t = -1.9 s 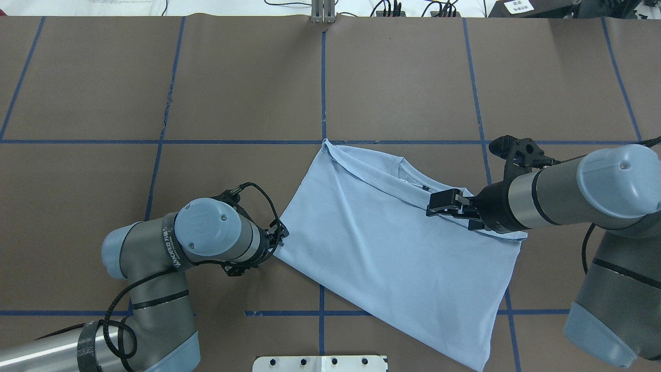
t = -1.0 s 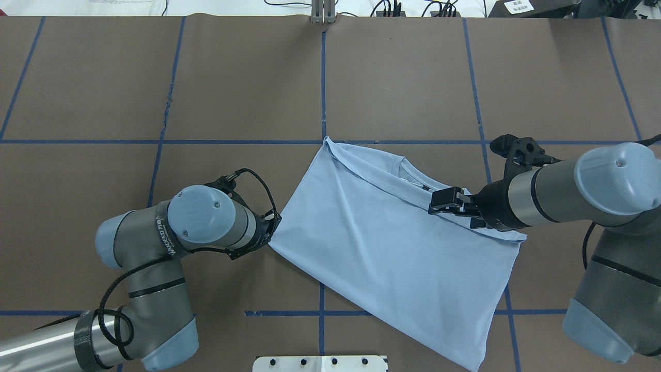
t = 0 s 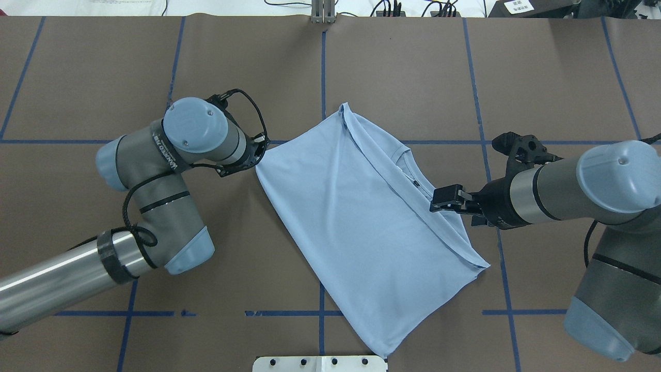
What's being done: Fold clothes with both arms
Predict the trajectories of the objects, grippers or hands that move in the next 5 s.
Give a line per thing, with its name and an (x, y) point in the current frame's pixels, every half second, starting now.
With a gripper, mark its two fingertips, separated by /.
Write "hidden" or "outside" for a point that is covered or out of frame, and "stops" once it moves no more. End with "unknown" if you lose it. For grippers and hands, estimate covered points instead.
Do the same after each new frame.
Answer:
light blue T-shirt: (367, 222) (342, 197) (340, 183) stops
robot's left gripper: (253, 159)/(254, 159) (261, 103)/(262, 103) (282, 80)/(283, 79) (276, 74)/(283, 72) (251, 71)/(284, 64) (220, 86)/(258, 79) (191, 103)/(233, 94) (193, 116)/(235, 106) (207, 132)/(249, 123) stops
robot's right gripper: (432, 207)/(470, 220) (432, 205)/(470, 219) (433, 202)/(470, 215) (428, 199)/(465, 212) (415, 194)/(453, 205) (381, 202)/(422, 202) (360, 224)/(399, 214) (372, 237)/(411, 224) (383, 243)/(421, 231) (386, 248)/(423, 236) (389, 249)/(426, 237)

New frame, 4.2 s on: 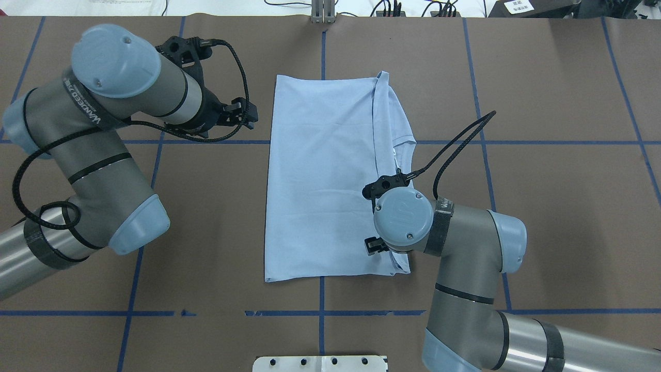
robot's left gripper: (208, 132)/(250, 124) (210, 132)/(251, 124) (209, 132)/(251, 125) (210, 133)/(252, 125) (212, 133)/(253, 126) (213, 133)/(254, 126) (212, 134)/(253, 127) (222, 167)/(260, 152) (254, 246)/(288, 223) (258, 284)/(288, 261) (261, 285)/(287, 266)
robot's right gripper: (383, 246)/(420, 234) (388, 249)/(424, 237) (392, 248)/(428, 236) (399, 241)/(437, 229) (406, 234)/(443, 223) (427, 225)/(464, 213) (420, 211)/(457, 198) (391, 206)/(430, 195) (381, 206)/(423, 201) stops

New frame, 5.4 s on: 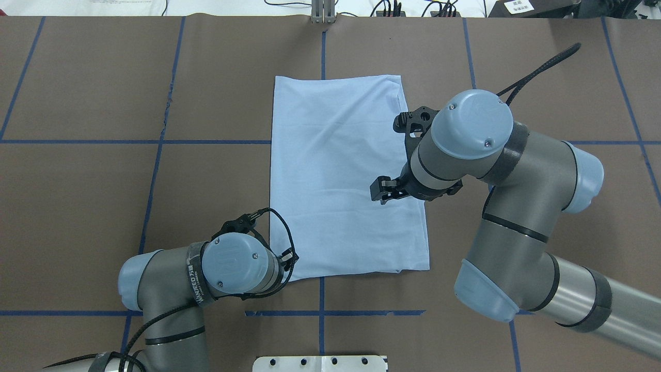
robot's left gripper: (271, 279)/(282, 271) (278, 275)/(279, 275) (278, 274)/(278, 273) stops
robot's right gripper: (383, 200)/(426, 197) (385, 198)/(428, 195) (386, 202)/(429, 202) (377, 231)/(419, 239) (374, 252)/(412, 270) (378, 255)/(414, 273) (381, 255)/(417, 274) (384, 257)/(416, 273) (385, 258)/(411, 271) (387, 258)/(407, 268) (388, 257)/(395, 261)

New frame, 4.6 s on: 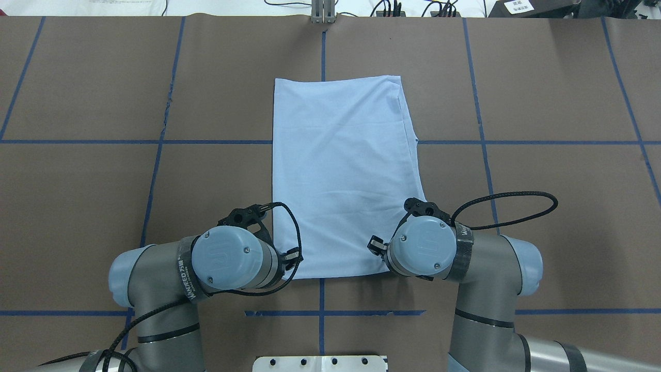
light blue T-shirt: (345, 179) (343, 184) (342, 189) (338, 209) (330, 235) (329, 226) (332, 214) (334, 202) (334, 190) (334, 178) (334, 175)
robot's left gripper: (280, 270)/(281, 269) (280, 270)/(281, 269) (280, 271)/(281, 270) (277, 301)/(278, 301) (256, 344)/(257, 344) (261, 275)/(262, 275) (263, 220)/(264, 220) (260, 201)/(261, 201) (259, 159)/(260, 159) (225, 122)/(246, 111) (224, 125)/(258, 108)
robot's right gripper: (386, 257)/(405, 267) (389, 257)/(393, 259) (384, 257)/(386, 258) (374, 286)/(376, 287) (370, 313)/(373, 314) (370, 256)/(372, 257) (369, 213)/(371, 214) (369, 191)/(371, 192) (362, 142)/(365, 144) (372, 101)/(392, 112) (365, 104)/(398, 118)

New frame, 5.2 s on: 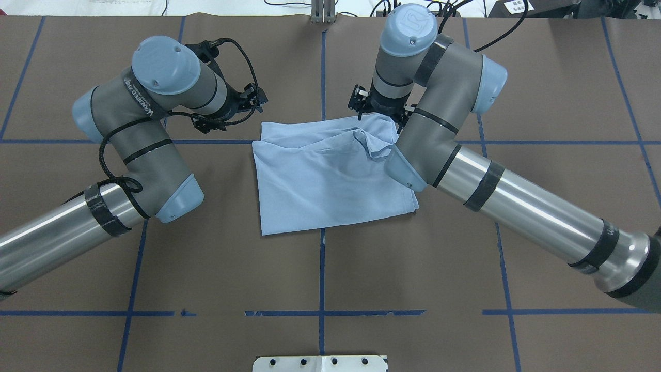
robot's left gripper: (225, 126)/(259, 109) (226, 126)/(259, 109) (227, 127)/(261, 110) (227, 127)/(261, 110) (228, 127)/(262, 110) (208, 120)/(244, 105) (96, 100)/(136, 94) outside outside outside outside
robot's right gripper: (362, 118)/(397, 130) (356, 152)/(393, 158) (371, 156)/(407, 155) (379, 150)/(416, 148) (395, 130)/(431, 127) (419, 88)/(456, 84) (511, 58)/(551, 51) (648, 69)/outside outside outside outside

